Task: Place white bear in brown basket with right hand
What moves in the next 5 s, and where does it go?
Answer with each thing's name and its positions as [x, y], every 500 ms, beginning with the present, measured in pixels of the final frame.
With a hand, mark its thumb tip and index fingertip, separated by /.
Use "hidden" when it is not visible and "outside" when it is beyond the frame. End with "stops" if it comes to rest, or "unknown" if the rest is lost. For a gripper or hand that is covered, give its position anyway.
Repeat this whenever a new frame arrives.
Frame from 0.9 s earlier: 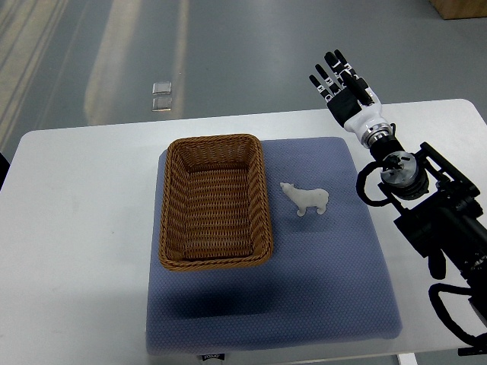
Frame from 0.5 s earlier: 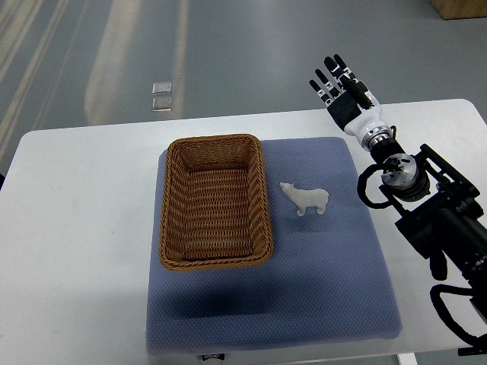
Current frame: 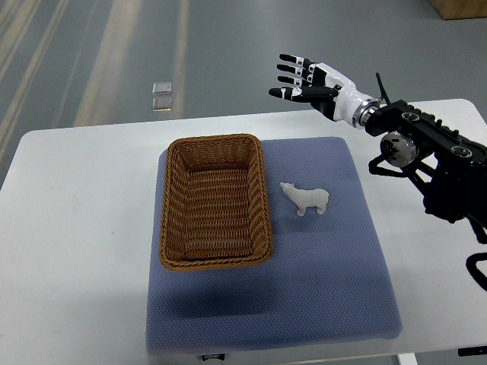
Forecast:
white toy bear: [305, 198] [305, 198] [305, 198] [305, 198] [305, 198] [305, 198] [311, 170] [291, 116] [213, 139] [226, 177] [224, 181]
right robot hand: [270, 92]/[281, 56] [307, 121]/[283, 77] [307, 158]/[280, 118] [304, 190]/[277, 151] [308, 213]/[282, 173] [304, 211]/[285, 182] [309, 181]/[298, 153] [290, 129]/[279, 98] [214, 152]/[201, 121] [225, 188]/[215, 160] [222, 194]/[206, 156]

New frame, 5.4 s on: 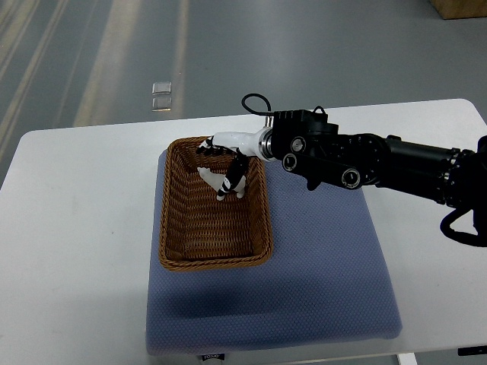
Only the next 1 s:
right robot hand: [219, 198]/[198, 151] [217, 97]/[221, 50] [328, 77]/[322, 52]

